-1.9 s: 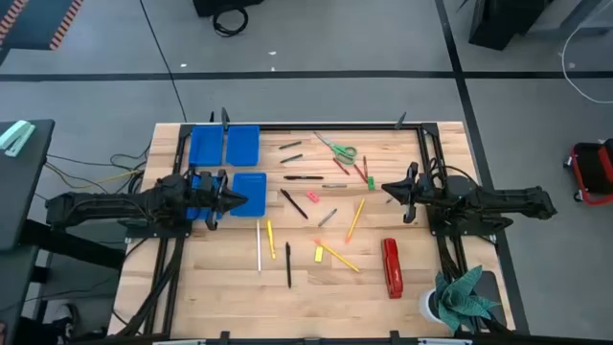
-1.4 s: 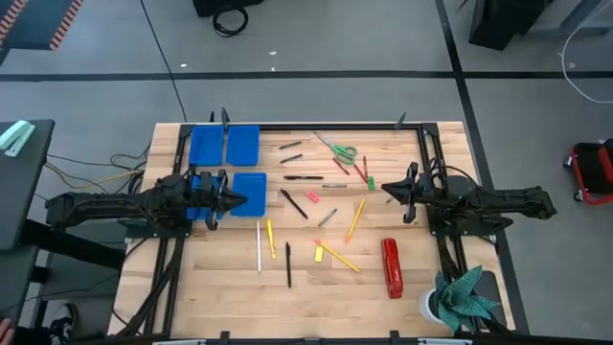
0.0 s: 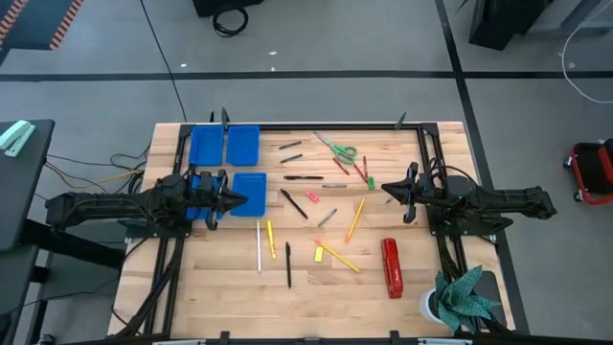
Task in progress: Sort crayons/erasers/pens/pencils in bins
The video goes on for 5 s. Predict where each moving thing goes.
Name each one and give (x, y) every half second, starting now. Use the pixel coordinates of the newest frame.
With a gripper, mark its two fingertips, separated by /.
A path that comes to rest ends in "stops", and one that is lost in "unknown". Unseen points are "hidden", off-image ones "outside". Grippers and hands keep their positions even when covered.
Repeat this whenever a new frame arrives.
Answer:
robot's left gripper: (248, 199)/(248, 201) (248, 200)/(248, 201) (248, 199)/(248, 201) (248, 199)/(248, 201) (248, 199)/(248, 201) (248, 199)/(248, 201) (247, 196)/(247, 197) (263, 188)/(263, 190) (290, 189)/(289, 194) (291, 196)/(286, 202) (296, 195)/(291, 201)

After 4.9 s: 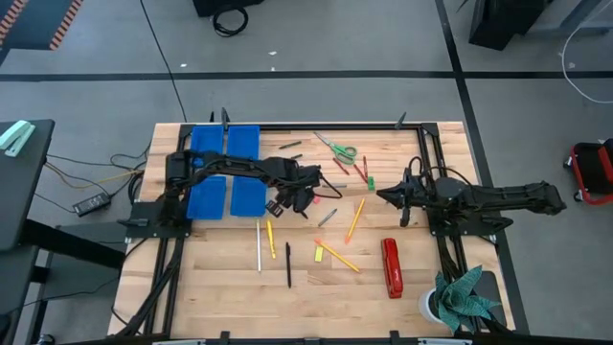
black pen: (294, 203) (294, 203) (294, 203) (299, 200) (302, 198) (303, 198) (302, 197) (302, 196) (308, 183) (319, 162) (327, 150)
robot's left gripper: (297, 195)/(292, 201) (296, 198)/(291, 203) (294, 201)/(291, 204) (295, 196)/(292, 199) (286, 189)/(286, 190) (308, 193)/(306, 196) (305, 199)/(303, 201) (305, 201)/(304, 203) (304, 202)/(302, 204) (297, 195)/(297, 196) (291, 194)/(291, 194)

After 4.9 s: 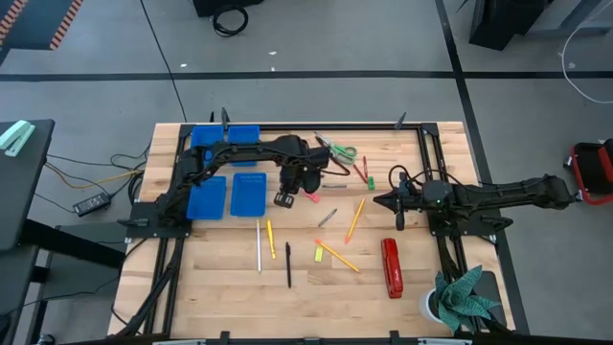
robot's left gripper: (291, 193)/(291, 194) (311, 199)/(311, 199) (310, 212)/(308, 214) (305, 203)/(302, 208) (292, 166)/(292, 166) (271, 166)/(271, 166) (272, 150)/(273, 151) (273, 155)/(274, 157) (259, 155)/(259, 156) (247, 162)/(247, 163) (247, 163)/(247, 164)
robot's right gripper: (373, 199)/(373, 198) (373, 200)/(373, 199) (373, 201)/(373, 199) (373, 201)/(373, 199) (373, 201)/(373, 199) (373, 202)/(373, 201) (365, 179)/(366, 178) (329, 159)/(331, 155) (324, 147)/(327, 144) (329, 153)/(331, 150) (328, 156)/(331, 153)

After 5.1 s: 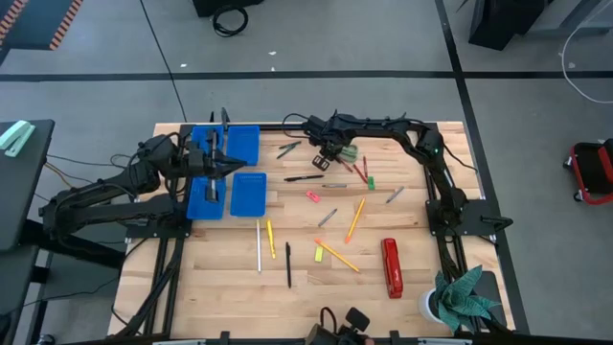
black pen: (327, 150) (327, 150) (327, 150) (327, 150) (327, 150) hidden hidden hidden (251, 195) stops
robot's left gripper: (246, 163)/(246, 164) (246, 161)/(246, 162) (248, 164)/(248, 166) (248, 164)/(248, 165) (248, 164)/(248, 165) (246, 162)/(246, 164) (230, 160)/(230, 161) stops
robot's right gripper: (329, 155)/(331, 152) (329, 154)/(331, 151) (327, 156)/(330, 153) (326, 160)/(328, 157) (324, 163)/(325, 162) (300, 171)/(301, 169) (266, 183)/(265, 180) (255, 188)/(254, 186) (254, 193)/(252, 192) (250, 192)/(248, 189) (251, 192)/(248, 186)

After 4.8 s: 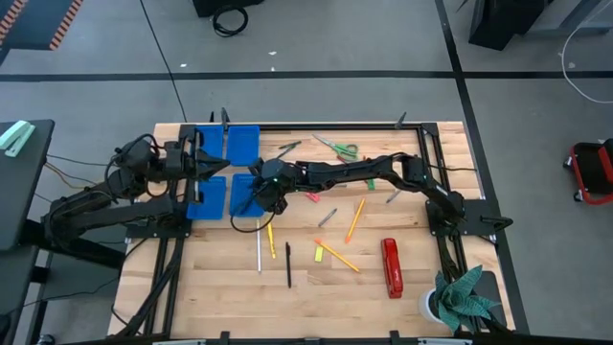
black pen: hidden hidden (304, 177) (304, 177) (304, 177) (297, 180) (269, 186) (253, 196) (249, 198) stops
robot's right gripper: (251, 193)/(247, 188) (275, 177)/(273, 172) (305, 173)/(305, 168) (304, 181)/(304, 177) (307, 181)/(307, 177) (303, 181)/(303, 180) (269, 186)/(269, 184) (256, 192)/(254, 190) (257, 195)/(256, 193) (256, 197)/(251, 190) (258, 209)/(255, 199)

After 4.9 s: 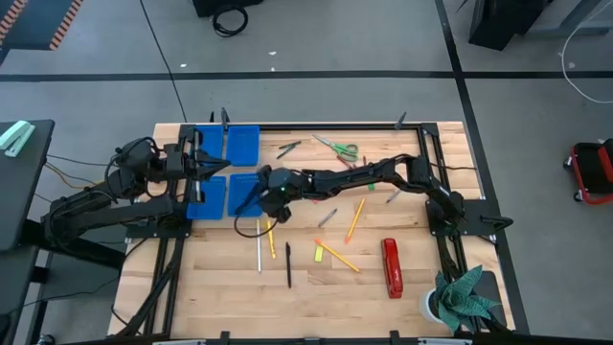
robot's right gripper: (257, 203)/(253, 194) (259, 232)/(262, 222) (286, 242)/(291, 235) (316, 228)/(320, 220) (317, 193)/(319, 188) (311, 202)/(314, 194) (315, 202)/(318, 195) (316, 201)/(317, 197) (308, 185)/(309, 184) (306, 191)/(306, 186) (299, 201)/(296, 192)

